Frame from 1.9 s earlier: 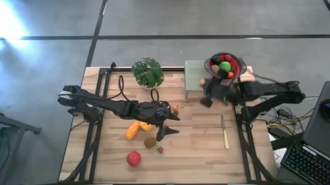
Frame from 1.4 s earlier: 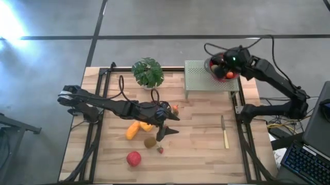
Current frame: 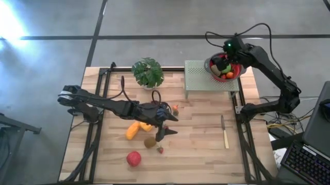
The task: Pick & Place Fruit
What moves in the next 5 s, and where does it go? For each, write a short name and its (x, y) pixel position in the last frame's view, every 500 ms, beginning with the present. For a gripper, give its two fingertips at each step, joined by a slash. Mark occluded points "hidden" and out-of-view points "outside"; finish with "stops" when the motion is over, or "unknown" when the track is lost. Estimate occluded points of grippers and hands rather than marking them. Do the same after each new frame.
red strawberry: (160, 150) (160, 150) (160, 150) (160, 150) hidden hidden hidden hidden hidden hidden (178, 136)
robot's left gripper: (178, 120)/(178, 132) (175, 121)/(175, 133) (167, 133)/(165, 145) (166, 143)/(162, 155) (164, 143)/(160, 155) (162, 145)/(158, 156) (162, 145)/(158, 155) (162, 144)/(161, 148) (163, 142)/(162, 145) (165, 141)/(165, 144) (177, 134)/(177, 138)
robot's right gripper: (224, 60)/(231, 55) (214, 68)/(220, 62) (207, 78)/(211, 72) (206, 78)/(211, 71) (206, 77)/(211, 71) (206, 77)/(211, 71) (205, 77)/(211, 70) (205, 78)/(210, 72) (199, 93)/(203, 85) (192, 126)/(192, 117) (192, 138)/(192, 128)

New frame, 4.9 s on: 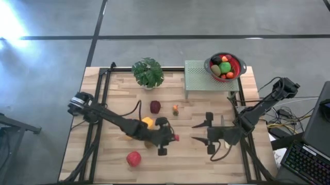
red strawberry: (176, 138) (187, 131) (189, 128) (190, 126) (190, 125) (195, 115) (208, 89) (220, 70) hidden hidden hidden
robot's left gripper: (175, 136)/(175, 139) (186, 128)/(186, 132) (189, 124)/(189, 128) (190, 124)/(190, 127) (190, 124)/(190, 127) (188, 121)/(188, 130) (188, 120)/(187, 131) (187, 121)/(187, 132) (186, 121)/(185, 132) (180, 122)/(179, 133) (170, 124)/(168, 134)
robot's right gripper: (192, 137)/(192, 128) (192, 140)/(191, 128) (190, 135)/(190, 123) (188, 130)/(189, 121) (188, 129)/(189, 122) (190, 126)/(191, 119) (205, 91)/(209, 86) (219, 69)/(224, 65) (221, 69)/(226, 65) (219, 70)/(225, 66) (210, 79)/(215, 73)

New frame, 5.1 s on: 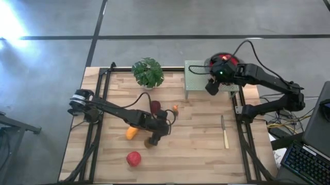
red strawberry: hidden hidden hidden hidden hidden (175, 126) (181, 127) (187, 126) (189, 123) (196, 112) (207, 94)
robot's left gripper: (167, 125)/(165, 134) (166, 123)/(162, 131) (168, 125)/(163, 133) (168, 127)/(165, 132) (168, 126)/(167, 130) (172, 122)/(171, 126) (184, 121)/(184, 126) (189, 123)/(189, 127) (191, 118)/(191, 122) (191, 118)/(191, 122) (189, 114)/(190, 122)
robot's right gripper: (208, 80)/(213, 74) (206, 81)/(210, 75) (205, 81)/(210, 74) (206, 81)/(210, 76) (201, 100)/(203, 94) (193, 133)/(193, 126) (190, 132)/(190, 124) (187, 129)/(188, 120) (185, 124)/(186, 117) (185, 123)/(186, 118) (196, 107)/(198, 103)

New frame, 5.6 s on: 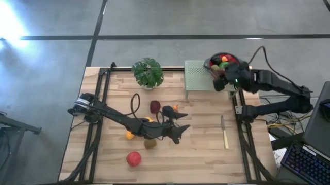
red strawberry with green leaves: (176, 113) (176, 113) (176, 113) hidden hidden hidden hidden hidden hidden (183, 126) (187, 132)
robot's left gripper: (188, 113)/(190, 124) (186, 114)/(188, 125) (185, 115)/(187, 125) (178, 107)/(180, 117) (176, 106)/(178, 115) (176, 110)/(178, 118) (177, 111)/(179, 120) (177, 114)/(179, 118) (178, 118)/(180, 123) (185, 125)/(186, 130) (188, 133)/(188, 137)
robot's right gripper: (218, 73)/(223, 70) (221, 72)/(225, 69) (219, 73)/(225, 70) (217, 74)/(224, 69) (211, 78)/(216, 72) (211, 77)/(217, 71) (212, 77)/(217, 71) (212, 76)/(217, 72) (207, 89)/(210, 84) (206, 122)/(206, 115) (197, 140)/(197, 131)

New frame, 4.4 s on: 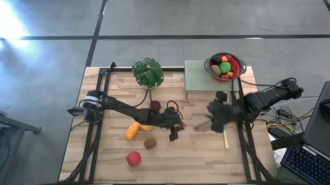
red strawberry with green leaves: (183, 125) (187, 132) (187, 134) (187, 133) (187, 133) (187, 133) (196, 125) (214, 85) hidden hidden (235, 67)
robot's left gripper: (183, 123)/(184, 128) (188, 132)/(188, 136) (188, 135)/(187, 138) (189, 136)/(187, 139) (189, 134)/(188, 137) (189, 134)/(187, 137) (190, 133)/(186, 141) stops
robot's right gripper: (205, 115)/(207, 108) (199, 139)/(200, 131) (188, 142)/(190, 131) (183, 137)/(185, 127) (184, 134)/(185, 129) (184, 135)/(185, 129) (194, 126)/(195, 121) (213, 88)/(216, 83) (227, 71)/(231, 68) (227, 67)/(231, 65) (231, 65)/(236, 62)

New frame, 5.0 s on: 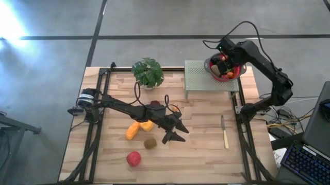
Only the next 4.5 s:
orange-red strawberry: (175, 107) (175, 107) (175, 107) hidden hidden hidden (175, 110) (175, 117) (182, 128) (185, 131)
robot's left gripper: (189, 133)/(186, 141) (187, 134)/(185, 142) (179, 113)/(180, 122) (174, 104)/(176, 112) (173, 104)/(176, 112) (174, 104)/(177, 111) (174, 106)/(176, 109) (175, 115)/(176, 118) (184, 128)/(184, 131) (187, 131)/(186, 134)
robot's right gripper: (231, 65)/(236, 62) (230, 65)/(237, 62) (226, 67)/(234, 63) (213, 76)/(219, 70) (212, 76)/(217, 70) (212, 76)/(217, 70) (212, 77)/(216, 72) (208, 93)/(211, 89) (197, 130)/(197, 125) (190, 139)/(190, 132)

